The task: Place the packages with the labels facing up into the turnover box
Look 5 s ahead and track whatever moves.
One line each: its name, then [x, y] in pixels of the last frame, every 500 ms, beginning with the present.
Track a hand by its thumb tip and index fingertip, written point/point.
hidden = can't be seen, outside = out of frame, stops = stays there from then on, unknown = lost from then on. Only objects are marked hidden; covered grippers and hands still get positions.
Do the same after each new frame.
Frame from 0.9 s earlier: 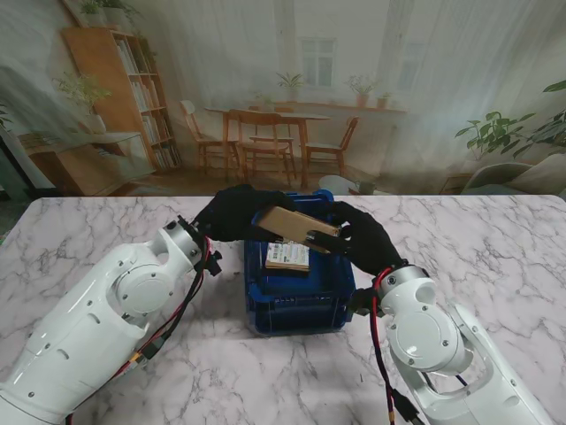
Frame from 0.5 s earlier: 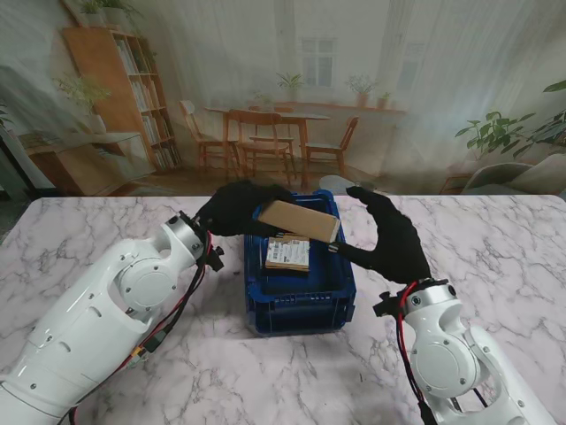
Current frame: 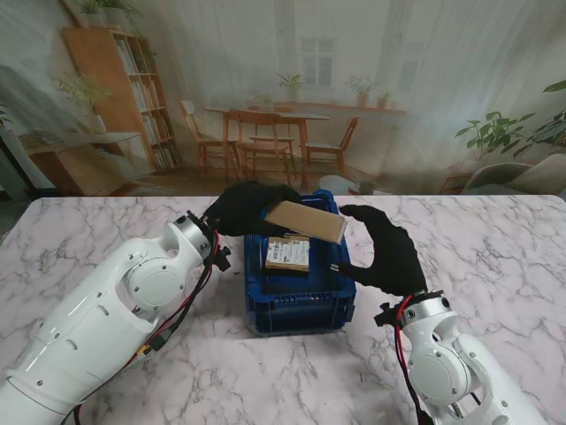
cardboard package with white label: [306, 222] [311, 227] [313, 230] [323, 227] [318, 222] [311, 222] [307, 226] [305, 227] [304, 225] [305, 224] [303, 236]
left hand: [290, 235]/[302, 200] [295, 237]/[306, 202] [298, 238]/[307, 202] [284, 220]/[291, 183] [287, 241]/[296, 177] [291, 254]/[303, 179] [291, 255]/[308, 183] [292, 251]/[310, 188] [290, 253]/[302, 192] [293, 255]/[300, 196] [291, 267]/[300, 206]
right hand: [331, 267]/[340, 209] [317, 249]/[328, 203] [316, 247]/[329, 209] [324, 236]/[340, 209] [318, 226]/[338, 203] [311, 223]/[333, 202] [306, 226]/[328, 206] [305, 226]/[324, 207] [309, 219]/[318, 200] [338, 210]/[355, 185] [383, 219]/[406, 194]

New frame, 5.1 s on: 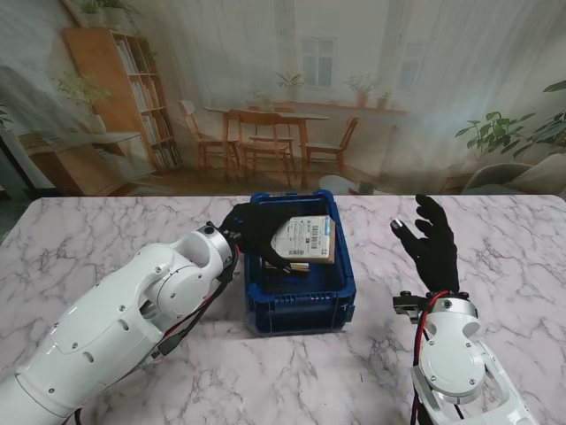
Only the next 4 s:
cardboard package with white label: [302, 239] [306, 255] [305, 258] [303, 262] [296, 285] stops
left hand: [290, 269]/[300, 209] [294, 285]/[300, 228] [294, 289]/[298, 233] [297, 287]/[303, 233] [299, 284]/[310, 226] [287, 248]/[291, 212] [251, 219]/[247, 180] [229, 224]/[220, 195] [225, 232]/[217, 213]
right hand: [393, 221]/[417, 197] [402, 230]/[426, 206] [404, 231]/[429, 207] [407, 230]/[435, 207] [406, 230]/[435, 207] [399, 231]/[421, 205] [385, 227]/[391, 199] [374, 229]/[373, 209] [368, 230]/[367, 213]

